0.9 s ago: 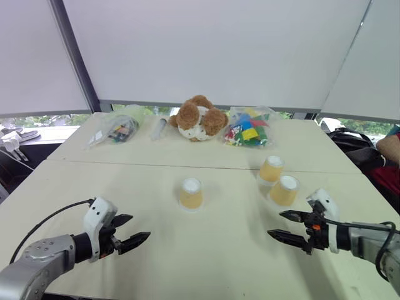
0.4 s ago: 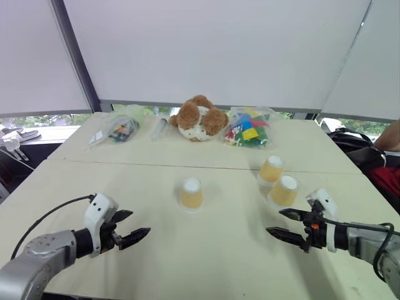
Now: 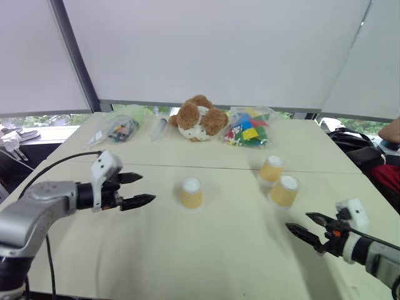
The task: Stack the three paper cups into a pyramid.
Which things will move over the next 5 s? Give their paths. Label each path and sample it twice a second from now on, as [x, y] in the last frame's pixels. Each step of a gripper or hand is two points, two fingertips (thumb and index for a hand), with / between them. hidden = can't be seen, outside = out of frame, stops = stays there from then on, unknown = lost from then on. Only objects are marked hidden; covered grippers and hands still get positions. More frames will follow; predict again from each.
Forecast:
yellow paper cup: [284, 192] [277, 191] [278, 191] [273, 193] [256, 199] [239, 205] [232, 207] [230, 207] [229, 206] [231, 207] [233, 207]
yellow paper cup: [271, 171] [265, 169] [266, 169] [266, 169] [266, 169] [266, 169] [265, 169] [263, 168] [261, 173] [261, 185] [261, 198]
left gripper: [143, 177]/[156, 196] [173, 194]/[180, 221] [169, 204]/[177, 231] [166, 208]/[175, 235] [165, 208]/[175, 234] [165, 208]/[175, 234] [166, 202]/[176, 227] stops
right gripper: [306, 214]/[285, 223] [304, 187]/[282, 196] [295, 180]/[275, 186] [285, 176]/[268, 183] [267, 174]/[252, 186] [248, 172]/[236, 189] [252, 160]/[238, 175] [269, 151]/[251, 160] [273, 155]/[254, 162] [270, 168]/[254, 177] [267, 181]/[254, 192]
human hand: outside [347, 140]/[344, 145] [348, 143]/[341, 149] [348, 145]/[340, 151] [348, 146]/[340, 152] [347, 147]/[341, 153] [351, 141]/[345, 149] [360, 132]/[356, 138] [361, 126]/[358, 131] outside outside

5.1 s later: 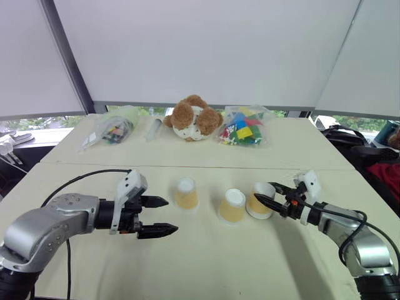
yellow paper cup: [261, 201] [259, 207] [258, 208] [258, 209] [261, 209] [263, 210] [264, 211] stops
yellow paper cup: [187, 195] [187, 195] [186, 195] [186, 195] [188, 195] [190, 195] [191, 194] [206, 155] [256, 170] [267, 181] [266, 186]
left gripper: [169, 203]/[179, 227] [168, 204]/[177, 229] [169, 201]/[178, 226] [166, 205]/[175, 229] [156, 181]/[169, 199] [179, 175]/[189, 195] [198, 175]/[202, 188] [214, 133]/[219, 149] [267, 148]/[271, 163] [281, 159]/[284, 175] [281, 159]/[283, 178]
right gripper: [267, 182]/[254, 194] [266, 188]/[251, 199] [266, 190]/[251, 201] [264, 191]/[246, 208] [281, 175]/[266, 194] [276, 189]/[264, 212] [274, 197]/[262, 223] [292, 196]/[279, 219] [304, 201]/[288, 222] stops

